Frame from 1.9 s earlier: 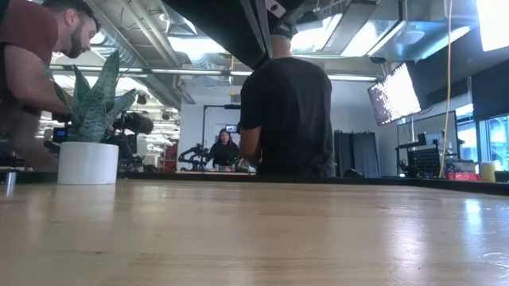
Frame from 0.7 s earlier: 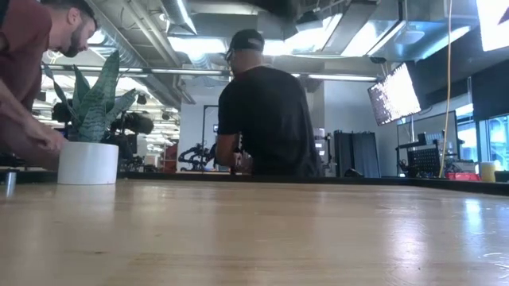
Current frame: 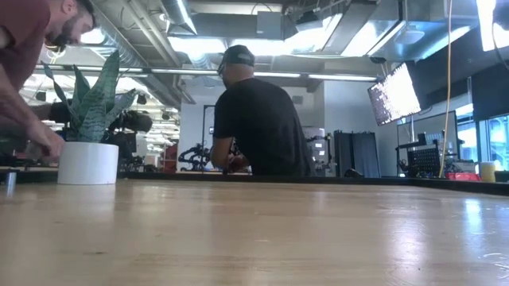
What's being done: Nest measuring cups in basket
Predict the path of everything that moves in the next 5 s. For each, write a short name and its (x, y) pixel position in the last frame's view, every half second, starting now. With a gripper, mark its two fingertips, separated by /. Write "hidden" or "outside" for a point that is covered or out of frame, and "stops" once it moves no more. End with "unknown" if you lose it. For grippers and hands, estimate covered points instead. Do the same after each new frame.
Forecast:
robot's right gripper: outside outside outside outside outside outside/(434, 29) outside/(446, 14) outside/(450, 32) outside/(457, 26) outside (397, 19)/(385, 34)

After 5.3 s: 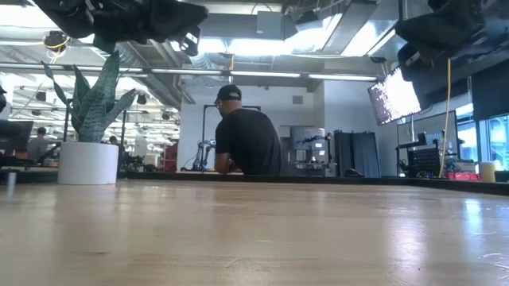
robot's left gripper: (205, 10)/(205, 10) (195, 12)/(195, 12) (173, 21)/(173, 21) (136, 29)/(136, 29) (118, 51)/(118, 51) (118, 53)/(118, 53) (121, 53)/(121, 53) (124, 50)/(124, 50) (122, 63)/(121, 62) stops
robot's right gripper: (395, 26)/(392, 29) (399, 35)/(399, 36) (398, 49)/(398, 49) (393, 53)/(393, 53) (389, 56)/(389, 56) (390, 39)/(390, 39) (399, 55)/(399, 55) (401, 49)/(401, 49) (404, 56)/(404, 56) stops

